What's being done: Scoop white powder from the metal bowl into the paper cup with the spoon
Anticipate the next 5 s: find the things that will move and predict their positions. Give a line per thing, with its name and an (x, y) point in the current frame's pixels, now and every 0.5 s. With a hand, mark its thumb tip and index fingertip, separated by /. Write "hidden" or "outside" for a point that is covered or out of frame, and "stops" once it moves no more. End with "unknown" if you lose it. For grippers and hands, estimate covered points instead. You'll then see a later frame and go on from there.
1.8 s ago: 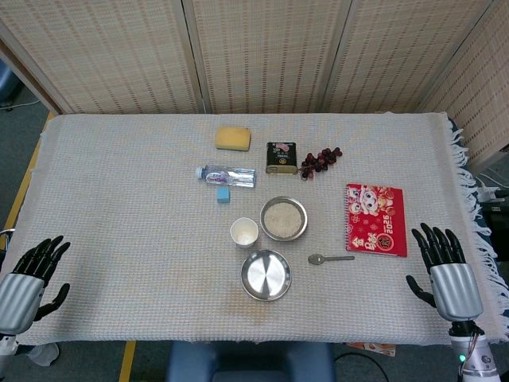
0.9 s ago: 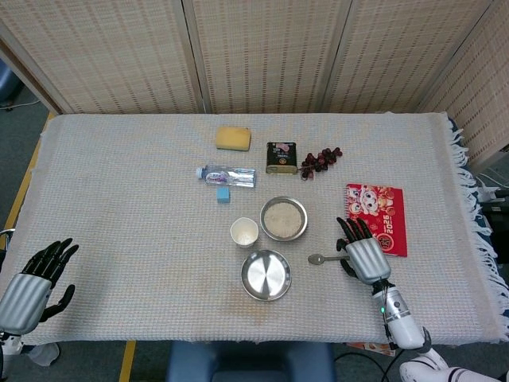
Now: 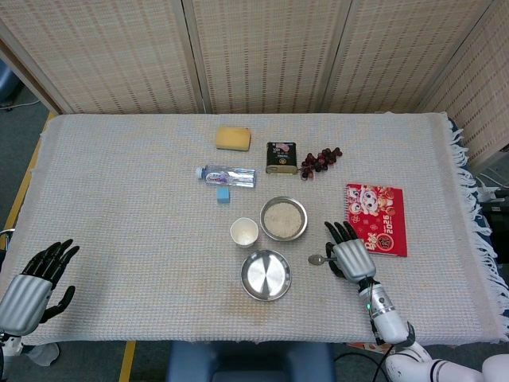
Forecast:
metal spoon: (331, 259) (332, 259) (334, 259) (335, 259) (334, 257) (336, 251) (336, 250) (338, 245) (336, 222) (314, 210) (300, 211)
right robot hand: (330, 262)/(328, 255) (330, 262)/(329, 255) (333, 262)/(332, 256) (334, 262)/(333, 256) (334, 260)/(333, 255) (335, 254)/(334, 248) (335, 253)/(335, 247) (337, 248)/(337, 242) (336, 225)/(335, 219) (311, 214)/(308, 205) (296, 215)/(292, 205)

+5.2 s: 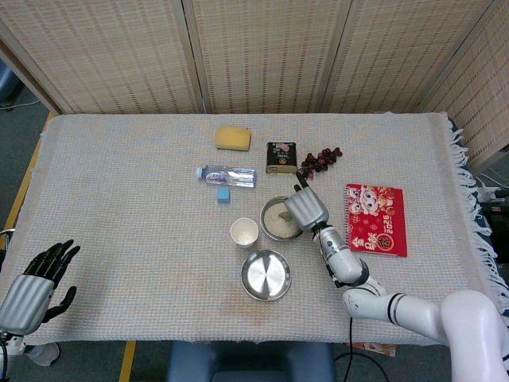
metal spoon: (298, 214) (294, 217) (297, 215) (288, 217) (266, 220) (258, 224) (257, 225) (266, 229) (275, 245) (277, 267) (271, 277)
left robot hand: (74, 286)/(80, 247) (73, 286)/(79, 246) (73, 286)/(78, 245) (72, 286)/(77, 245) (72, 287)/(76, 246) (68, 289)/(72, 249) (67, 291)/(71, 249) (63, 289)/(67, 248) stops
right robot hand: (295, 217)/(290, 208) (293, 220)/(290, 213) (295, 218)/(296, 212) (288, 220)/(287, 214) (265, 224)/(264, 217) (256, 228)/(250, 219) (252, 230)/(244, 224) (262, 235)/(255, 228) (275, 249)/(270, 241) (278, 270)/(275, 263) (270, 280)/(265, 273)

